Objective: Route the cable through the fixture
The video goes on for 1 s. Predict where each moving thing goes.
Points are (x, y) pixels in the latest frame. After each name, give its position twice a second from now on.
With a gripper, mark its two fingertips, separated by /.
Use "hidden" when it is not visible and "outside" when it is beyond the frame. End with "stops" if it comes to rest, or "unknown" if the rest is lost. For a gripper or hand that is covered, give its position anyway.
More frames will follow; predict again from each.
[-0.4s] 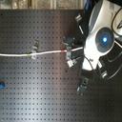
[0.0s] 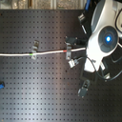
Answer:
robot's right gripper: (89, 51)/(89, 50) (88, 52)/(88, 51) (86, 53)/(87, 52)

